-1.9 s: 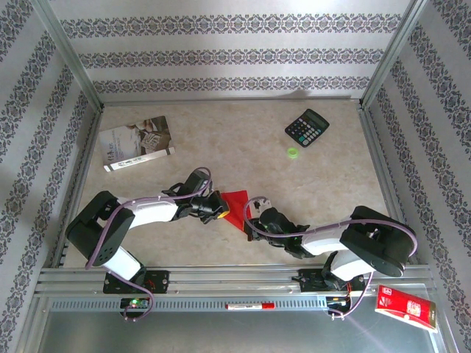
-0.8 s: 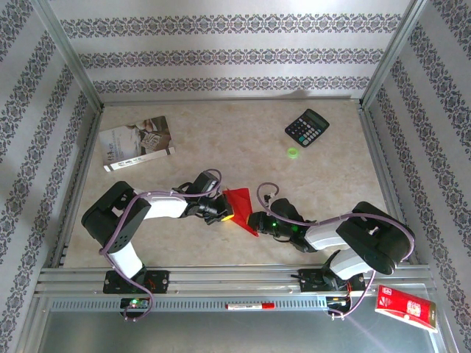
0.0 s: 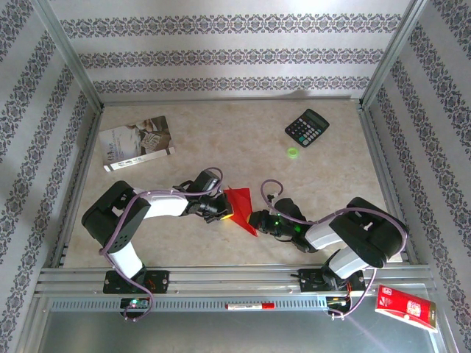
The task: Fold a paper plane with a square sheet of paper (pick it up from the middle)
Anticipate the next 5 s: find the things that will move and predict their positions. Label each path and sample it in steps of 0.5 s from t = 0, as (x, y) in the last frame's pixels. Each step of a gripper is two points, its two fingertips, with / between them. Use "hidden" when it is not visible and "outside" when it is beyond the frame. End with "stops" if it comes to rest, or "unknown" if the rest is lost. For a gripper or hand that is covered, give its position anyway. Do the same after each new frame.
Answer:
robot's left gripper: (232, 214)/(232, 214) (239, 206)/(240, 205) (243, 208)/(244, 207) stops
robot's right gripper: (248, 219)/(248, 219) (247, 218)/(247, 218) (247, 218)/(247, 218) (247, 218)/(247, 218) (247, 218)/(247, 218) (248, 218)/(249, 219) (253, 223)/(253, 223) (258, 226)/(260, 226) (251, 222)/(255, 223) (253, 225)/(254, 225) (254, 226)/(257, 227)

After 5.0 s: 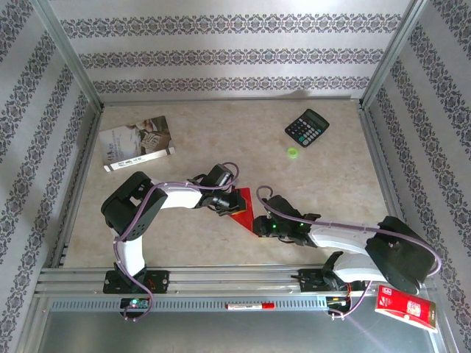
robot's right gripper: (254, 226)/(256, 227) (247, 218)/(250, 218) (246, 221)/(248, 221) (248, 223)/(249, 223) (250, 225)/(250, 225) (252, 226)/(252, 226) (255, 230)/(255, 230) (250, 229)/(250, 229) (252, 229)/(252, 229) (252, 231)/(252, 231) (253, 234)/(253, 234)

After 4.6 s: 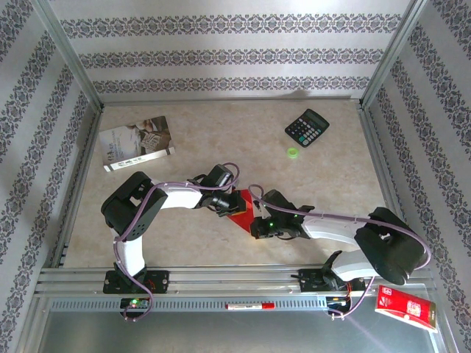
robot's left gripper: (244, 211)/(245, 210) (245, 211)/(245, 211) (241, 204)/(241, 204) stops
robot's right gripper: (252, 232)/(252, 232) (254, 234)/(254, 234) (253, 220)/(254, 220) (248, 223)/(248, 223) (249, 225)/(249, 225) (250, 223)/(250, 223) (251, 225)/(251, 225) (254, 228)/(254, 228) (253, 224)/(253, 224) (245, 214)/(245, 214) (248, 219)/(248, 219)

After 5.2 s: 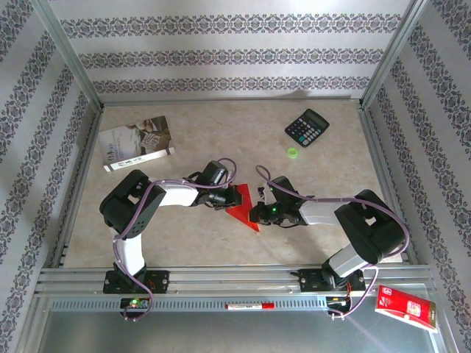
robot's left gripper: (241, 203)/(241, 203) (242, 202)/(242, 202) (243, 202)/(243, 202) (242, 201)/(245, 200) (246, 200)/(248, 200) (252, 216)/(252, 216) (252, 220)/(252, 220) (249, 213)/(249, 213) (240, 200)/(240, 200) (233, 191)/(233, 191) (225, 175)/(225, 175)
robot's right gripper: (249, 219)/(249, 219) (252, 225)/(252, 225) (255, 228)/(255, 228) stops

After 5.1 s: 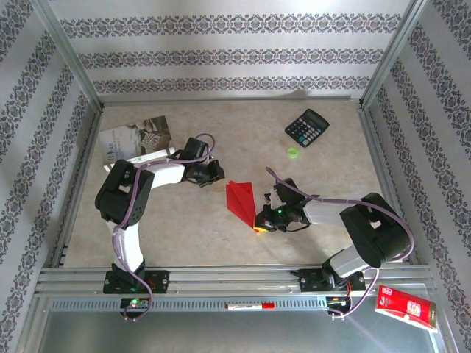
red folded paper: (242, 204) (242, 205) (242, 205) (242, 205) (243, 204) (265, 195) (261, 196) (248, 204) (248, 202) (245, 205) (244, 206)
robot's left gripper: (224, 178)/(224, 178) (237, 191)/(241, 190) (229, 187)/(237, 184) (220, 191)/(228, 188) (218, 191)/(225, 188) (198, 181)/(206, 177) (175, 178)/(183, 172) (172, 180)/(180, 173) (235, 204)/(238, 202) (242, 200)/(243, 199) (230, 191)/(234, 190)
robot's right gripper: (255, 229)/(255, 229) (255, 228)/(255, 228) (252, 205)/(259, 205) (246, 205)/(253, 205) (248, 204)/(248, 204) (280, 174)/(280, 174) (257, 199)/(257, 199) (224, 206)/(230, 203) (259, 209)/(262, 209) (251, 217)/(254, 217) (252, 204)/(258, 206)

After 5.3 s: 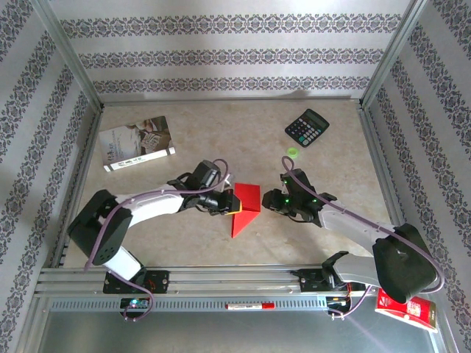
robot's left gripper: (241, 209)/(241, 209) (239, 214)/(239, 214) (237, 217)/(237, 217) (236, 216)/(236, 216) (232, 210)/(236, 209) (228, 216)/(237, 223) (232, 218)/(239, 227) (232, 218)/(237, 224) (234, 220)/(236, 222) (236, 221)/(236, 221) (238, 222)/(238, 222)
robot's right gripper: (264, 202)/(270, 204) (262, 206)/(269, 208) (254, 209)/(262, 212) (251, 207)/(256, 209) (251, 211)/(251, 211) (249, 210)/(249, 210) (248, 211)/(248, 211) (246, 211)/(246, 211) (246, 211)/(246, 211) (247, 206)/(249, 210) (265, 198)/(269, 203)

